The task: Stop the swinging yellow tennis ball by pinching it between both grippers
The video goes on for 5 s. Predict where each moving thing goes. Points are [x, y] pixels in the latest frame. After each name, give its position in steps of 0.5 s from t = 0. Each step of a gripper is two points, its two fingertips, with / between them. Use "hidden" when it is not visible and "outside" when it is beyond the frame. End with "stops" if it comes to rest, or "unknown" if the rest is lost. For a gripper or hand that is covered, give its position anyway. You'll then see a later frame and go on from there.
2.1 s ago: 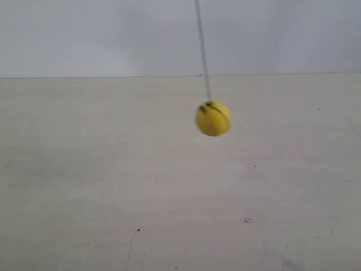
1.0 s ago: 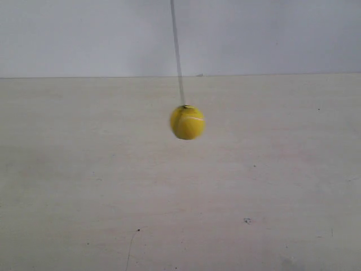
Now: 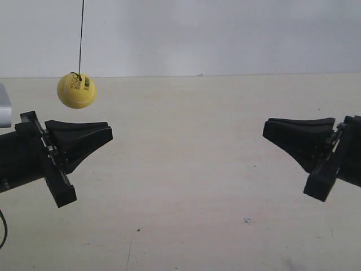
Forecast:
yellow tennis ball: [77, 91] [84, 98] [91, 106] [122, 112] [192, 121] [183, 131] [162, 126] [167, 139] [161, 164] [149, 150] [160, 129]
robot's left gripper: [109, 129]/[110, 131] [110, 131]/[112, 133] [119, 138]/[121, 139] [116, 136]/[117, 137] [112, 134]/[114, 136] [113, 135]/[114, 136] [123, 145]/[125, 146] [127, 145]/[128, 147] [129, 147]/[130, 149] [131, 151]/[132, 153] [131, 151]/[132, 153]
robot's right gripper: [263, 127]/[263, 127] [216, 137]/[216, 137] [212, 145]/[212, 145] [212, 146]/[212, 146] [230, 140]/[230, 140] [227, 137]/[227, 137] [203, 139]/[203, 139] [199, 146]/[199, 146] [186, 159]/[186, 159] stops

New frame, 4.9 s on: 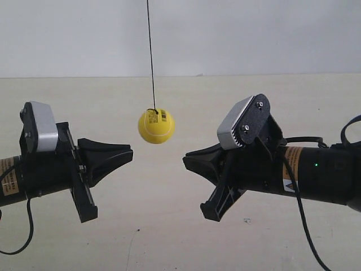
yellow tennis ball: [156, 126] [176, 143] [157, 138] [168, 144] [168, 148] [165, 150] [162, 146] [156, 157] [150, 187] [155, 185] [161, 184]
robot's left gripper: [131, 152]/[132, 154] [130, 150]/[131, 152] [133, 155]/[134, 157] [134, 153]/[135, 155] [133, 151]/[134, 153] [133, 151]/[134, 153] [134, 150]/[135, 152] [134, 146]/[135, 147] [147, 155]/[148, 157] [145, 152]/[146, 155] [139, 157]/[140, 160]
robot's right gripper: [186, 162]/[186, 162] [196, 151]/[196, 151] [188, 156]/[188, 156] [187, 157]/[187, 157] [187, 157]/[187, 157] [187, 156]/[187, 156] [183, 149]/[183, 149] [181, 148]/[181, 148] [169, 159]/[169, 159] [173, 163]/[173, 163] [173, 163]/[173, 163]

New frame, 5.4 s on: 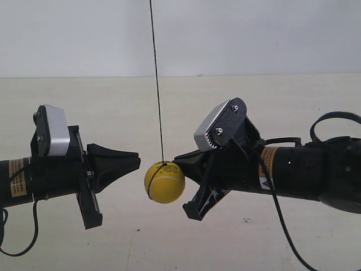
yellow tennis ball: [165, 182] [162, 165] [161, 159] [161, 170] [161, 176] [161, 180] [160, 181] [163, 171] [167, 163] [165, 169] [165, 170]
robot's left gripper: [139, 159]/[140, 161] [139, 160]/[140, 162] [139, 160]/[140, 162] [139, 159]/[140, 161] [142, 165]/[142, 167] [142, 165]/[142, 168] [141, 167]/[142, 169] [140, 162]/[141, 164] [149, 168]/[150, 171] [144, 163]/[145, 165] [146, 162]/[147, 165]
robot's right gripper: [175, 165]/[175, 165] [183, 158]/[183, 158] [178, 163]/[178, 163] [181, 160]/[181, 160] [180, 164]/[180, 164] [179, 173]/[179, 173] [186, 164]/[186, 164] [183, 176]/[183, 176] [179, 175]/[179, 175] stops

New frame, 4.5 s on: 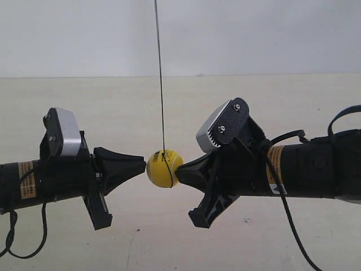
yellow tennis ball: [165, 169] [165, 170] [165, 172] [166, 176] [174, 178] [173, 175] [173, 189] [172, 187] [173, 174] [167, 190] [169, 183]
robot's left gripper: [144, 163]/[145, 165] [146, 162]/[147, 165] [146, 162]/[147, 165] [145, 159]/[146, 161] [96, 129]/[98, 131] [37, 103]/[39, 104] outside outside stops
robot's right gripper: [179, 175]/[179, 175] [179, 175]/[179, 175] [179, 175]/[179, 175] [184, 164]/[184, 164] [206, 130]/[206, 130] [244, 104]/[244, 104] [347, 47]/[347, 47] outside stops

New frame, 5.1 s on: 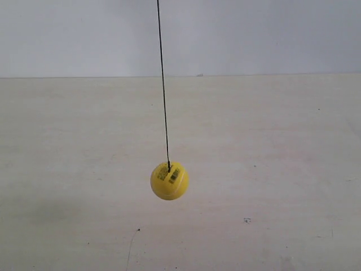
yellow tennis ball: [170, 181] [169, 187] [168, 193] [170, 193] [174, 201] [170, 202] [170, 208] [175, 209] [165, 215] [170, 217] [168, 219]

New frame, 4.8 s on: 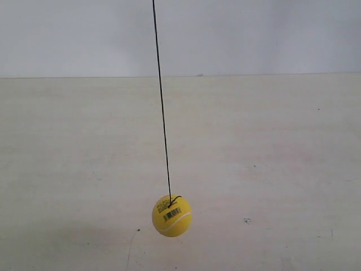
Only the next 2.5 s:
yellow tennis ball: [172, 216] [162, 224] [163, 223] [164, 223] [166, 221] [172, 216]

